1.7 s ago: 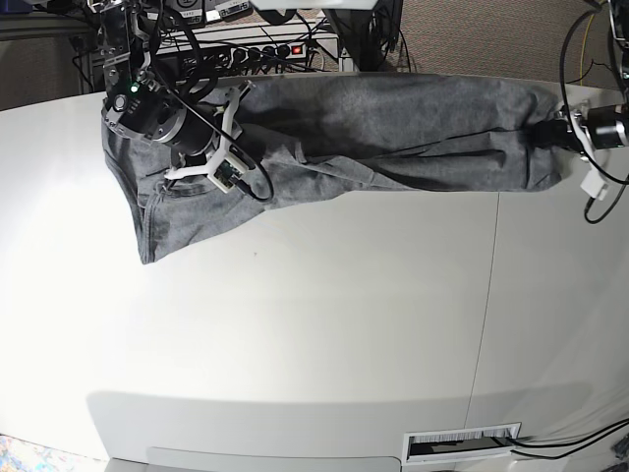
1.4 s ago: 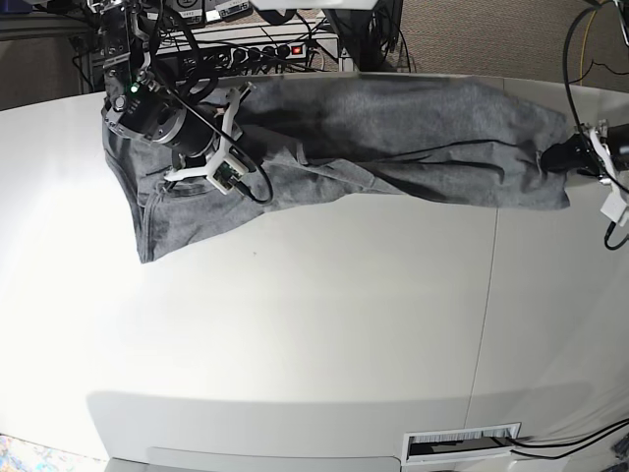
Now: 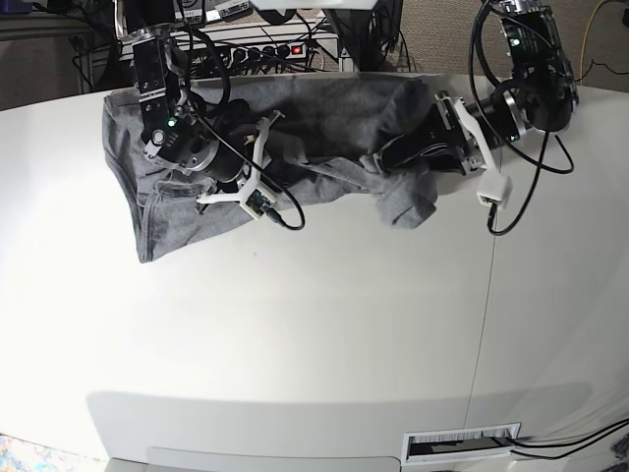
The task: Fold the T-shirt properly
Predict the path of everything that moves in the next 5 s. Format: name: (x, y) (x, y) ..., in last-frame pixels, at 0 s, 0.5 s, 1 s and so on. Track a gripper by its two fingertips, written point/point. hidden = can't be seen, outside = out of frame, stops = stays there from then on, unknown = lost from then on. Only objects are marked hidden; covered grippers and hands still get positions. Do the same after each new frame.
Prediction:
grey T-shirt: (265, 155) (259, 155) (255, 155) (255, 155) (255, 155) (255, 153) (254, 151) (254, 149) (250, 153) (249, 166) (267, 186)
robot's left gripper: (387, 171)/(385, 168) (346, 156)/(343, 152) (350, 152)/(336, 138) (397, 165)/(380, 149) (385, 141)/(367, 124) (343, 128)/(333, 117) (268, 82)/(266, 78) (305, 101)/(296, 84) (362, 144)/(361, 143) (358, 177)/(358, 176) (395, 219)/(395, 218)
robot's right gripper: (277, 175)/(273, 180) (255, 187)/(251, 191) (239, 197)/(234, 200) (238, 197)/(234, 200) (238, 197)/(233, 200) (238, 197)/(233, 200) (238, 197)/(233, 200) (238, 197)/(233, 200) (221, 192)/(217, 196) (183, 169)/(179, 173) (183, 187)/(179, 191)

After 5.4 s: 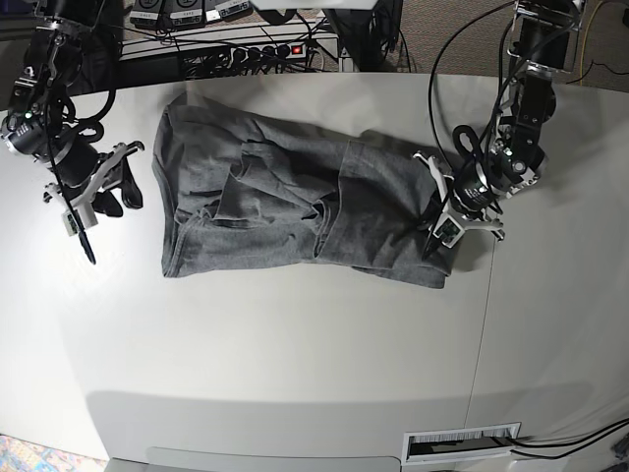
grey T-shirt: (293, 199) (293, 199) (295, 200) (299, 198) (267, 196) (255, 190) (254, 189) (274, 185) (295, 191) (307, 191) (333, 195)
robot's left gripper: (424, 224)/(424, 223) (422, 220)/(421, 220) (421, 220)/(421, 219) (417, 217)/(417, 217) (373, 199)/(372, 199) (314, 182)/(314, 181) (278, 170)/(278, 169) (300, 179)/(299, 178) (336, 175)/(335, 175) (380, 186)/(380, 186) (388, 190)/(388, 189)
robot's right gripper: (138, 196)/(120, 204) (154, 196)/(140, 199) (203, 194)/(191, 198) (233, 185)/(229, 187) (178, 218)/(175, 219) (174, 219)/(171, 221) (239, 210)/(236, 212) (277, 180)/(275, 183) (271, 194)/(268, 196) (279, 200)/(277, 203) (322, 208)/(320, 211)

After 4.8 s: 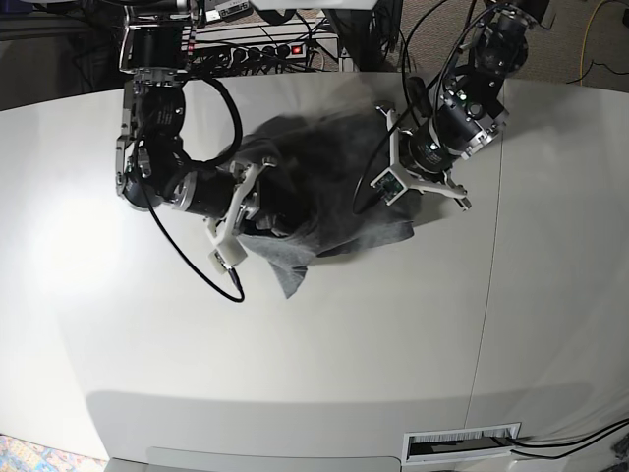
grey T-shirt: (320, 191) (352, 201) (362, 205) (366, 205) (382, 200) (387, 199) (388, 199) stops
robot's left gripper: (388, 193)/(387, 192) (386, 195)/(385, 194) (386, 197)/(385, 197) (406, 211)/(398, 203) (446, 213)/(436, 206) (436, 176)/(427, 170) (434, 178)/(425, 171) (479, 192)/(471, 185) (493, 206)/(482, 200) (417, 180)/(412, 176) (421, 227)/(419, 225)
robot's right gripper: (298, 204)/(295, 206) (354, 216)/(351, 218) (382, 214)/(379, 217) (391, 210)/(384, 217) (407, 217)/(400, 224) (425, 203)/(418, 211) (445, 201)/(439, 210) (436, 241)/(429, 253) (381, 248)/(374, 259) (367, 265)/(359, 276) (338, 286)/(329, 295)

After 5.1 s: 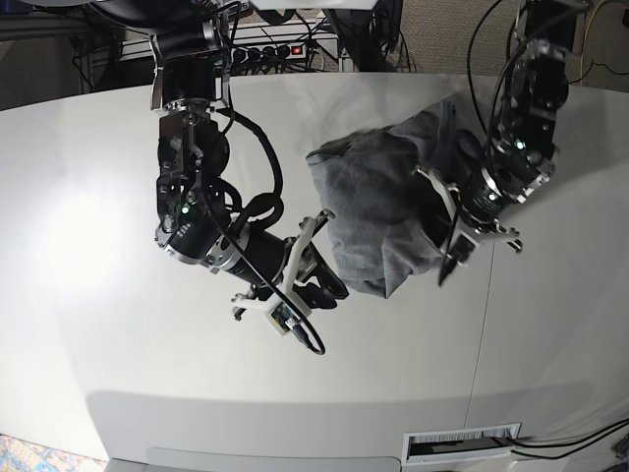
grey T-shirt: (391, 195) (405, 205) (420, 210) (420, 213) (420, 216) (423, 219) (433, 222) (442, 229) stops
robot's left gripper: (428, 251)/(427, 250) (483, 296)/(482, 295) (505, 269)/(504, 268) (532, 280)/(530, 279) (475, 222)/(474, 221) (427, 175)/(426, 173) (456, 179)/(455, 178) (519, 231)/(518, 230) (524, 269)/(523, 268) (487, 275)/(485, 273) (417, 228)/(416, 227)
robot's right gripper: (339, 283)/(330, 293) (337, 279)/(328, 288) (338, 278)/(329, 287) (336, 295)/(328, 302) (365, 323)/(362, 325) (393, 313)/(391, 316) (379, 261)/(379, 262) (364, 228)/(364, 229) (379, 214)/(379, 215) (347, 274)/(346, 274) (287, 319)/(287, 319)

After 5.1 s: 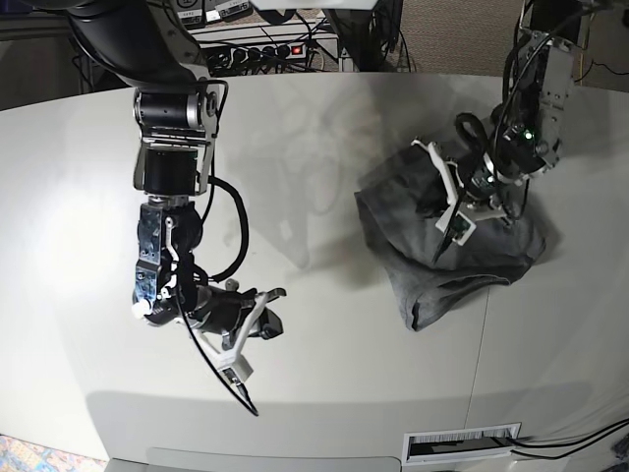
grey T-shirt: (448, 231) (464, 227) (479, 232) (491, 251) (504, 271) (506, 273) (505, 272) stops
robot's left gripper: (420, 220)/(418, 219) (441, 184)/(440, 183) (479, 212)/(478, 211) (501, 262)/(500, 261) (504, 260)/(503, 259) (482, 281)/(481, 280) (478, 240)/(477, 239) (523, 182)/(522, 181) (518, 114)/(516, 113) (509, 44)/(508, 43) (491, 3)/(490, 3)
robot's right gripper: (279, 318)/(279, 319) (268, 316)/(268, 316) (269, 333)/(268, 334) (266, 297)/(266, 298) (253, 288)/(252, 289) (248, 279)/(247, 280) (219, 232)/(219, 232) (172, 187)/(171, 187) (140, 121)/(139, 121) (145, 41)/(145, 41) outside

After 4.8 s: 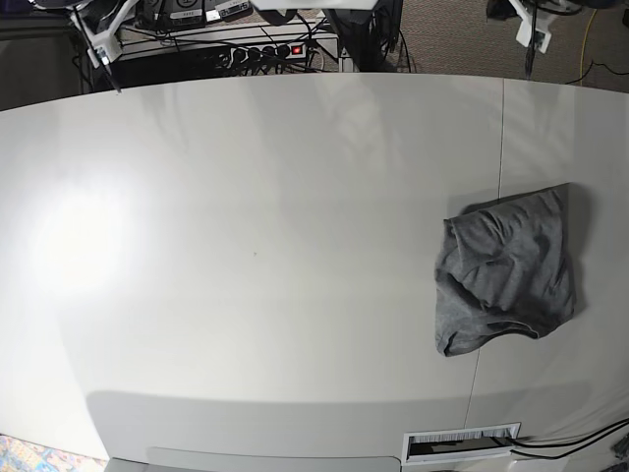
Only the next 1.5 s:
robot's left gripper: (492, 23)/(491, 22) outside (477, 19)/(476, 19) (446, 1)/(445, 1)
robot's right gripper: (150, 11)/(149, 11) outside outside (232, 1)/(232, 1)

